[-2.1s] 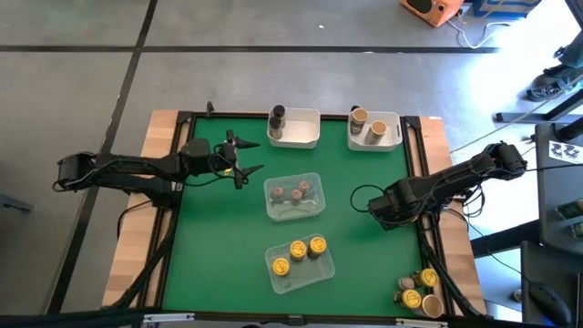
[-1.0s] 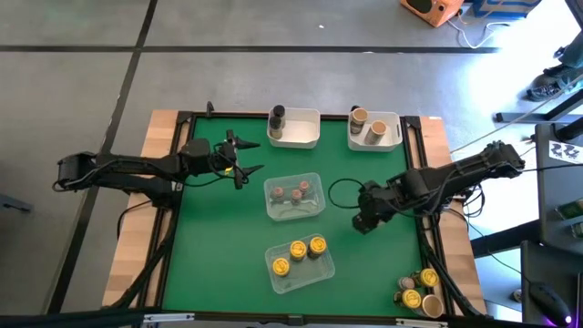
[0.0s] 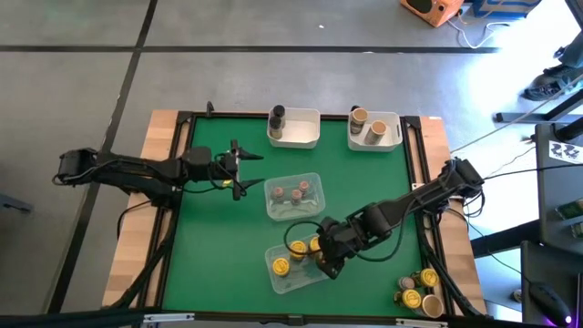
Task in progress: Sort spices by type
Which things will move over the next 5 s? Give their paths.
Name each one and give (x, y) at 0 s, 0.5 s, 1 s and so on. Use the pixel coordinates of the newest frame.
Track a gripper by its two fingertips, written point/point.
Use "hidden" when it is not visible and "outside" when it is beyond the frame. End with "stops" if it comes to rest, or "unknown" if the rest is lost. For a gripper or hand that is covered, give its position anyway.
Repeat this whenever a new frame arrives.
robot's right gripper: (328, 264)/(336, 255) (321, 275)/(329, 265) (319, 271)/(327, 262) (316, 274)/(329, 259) (324, 275)/(339, 255) (359, 277)/(381, 262) (398, 275)/(424, 270) (402, 278)/(429, 273) (404, 286)/(430, 279) (376, 281)/(398, 269) (385, 286)/(405, 274)

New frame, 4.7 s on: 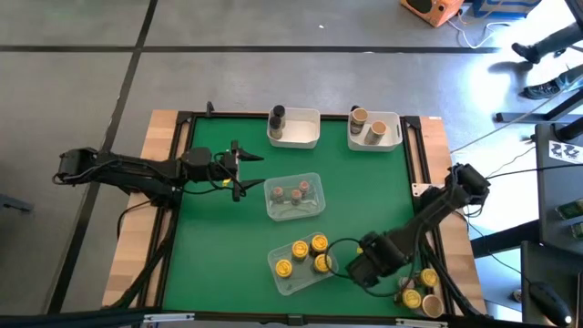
small pink-lidded spice jar: (405, 283) (405, 283) (405, 283) (405, 283) (405, 283) (402, 281) (396, 271) (392, 260) (390, 255) (386, 253) (383, 250)
robot's right gripper: (379, 280)/(400, 267) (389, 286)/(410, 275) (390, 288)/(411, 276) (400, 291)/(415, 280) (403, 289)/(413, 282) (400, 288)/(410, 281) (390, 276)/(399, 269) (390, 264)/(399, 257) (385, 259)/(394, 252) (381, 259)/(390, 252) (378, 255)/(388, 247)

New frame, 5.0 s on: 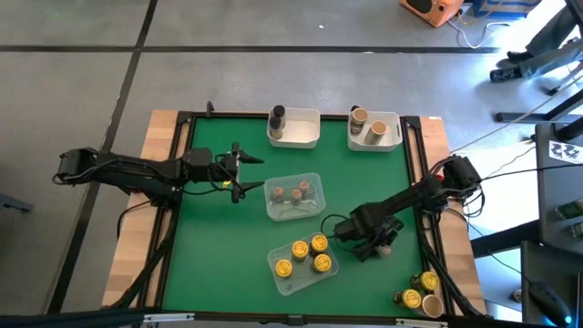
small pink-lidded spice jar: (383, 250) (379, 251) hidden hidden hidden hidden hidden (327, 216) hidden hidden hidden
robot's right gripper: (378, 255)/(388, 247) (371, 261)/(386, 247) (379, 259)/(396, 244) (374, 261)/(393, 249) (373, 260)/(391, 249) (374, 255)/(383, 251) (360, 244)/(369, 238) (316, 217)/(323, 209) (303, 209)/(309, 201) (307, 202)/(313, 194) (307, 203)/(313, 195)

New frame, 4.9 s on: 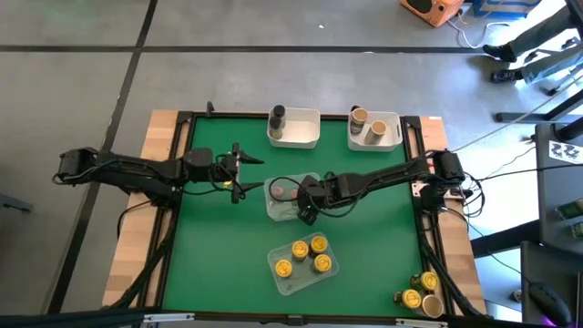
robot's right gripper: (307, 203)/(313, 195) (306, 204)/(313, 196) (299, 209)/(311, 195) (318, 219)/(331, 203) (359, 242)/(376, 232) (401, 262)/(424, 259) (403, 280)/(432, 277) (394, 299)/(419, 296) (396, 300)/(418, 294) stops

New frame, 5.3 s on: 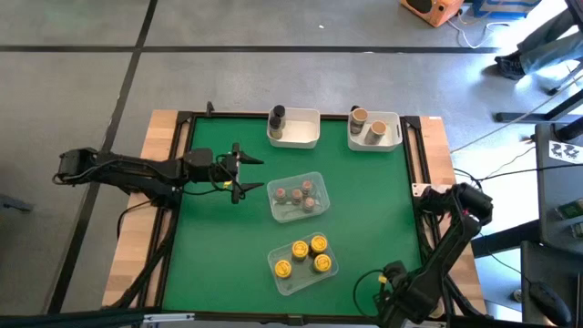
robot's right gripper: (397, 301)/(418, 294) (396, 303)/(415, 296) (394, 302)/(408, 296) (362, 293)/(375, 286) (327, 282)/(339, 273) (306, 279)/(315, 267) (309, 270)/(318, 258) (307, 267)/(316, 255) stops

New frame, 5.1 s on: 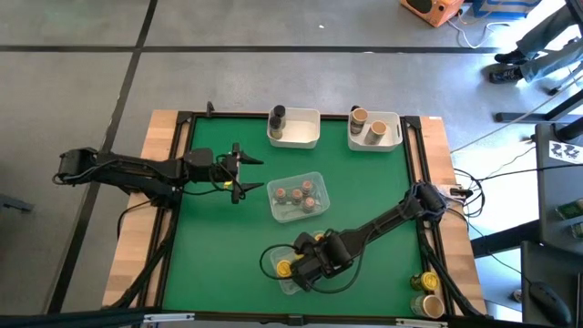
robot's right gripper: (306, 268)/(316, 254) (304, 268)/(314, 254) (303, 269)/(314, 253) (307, 275)/(321, 256) (298, 280)/(311, 260) (287, 287)/(294, 275) (286, 289)/(286, 289) (286, 278)/(287, 278) (283, 272)/(284, 271) (290, 284)/(291, 283) (340, 277)/(341, 276)

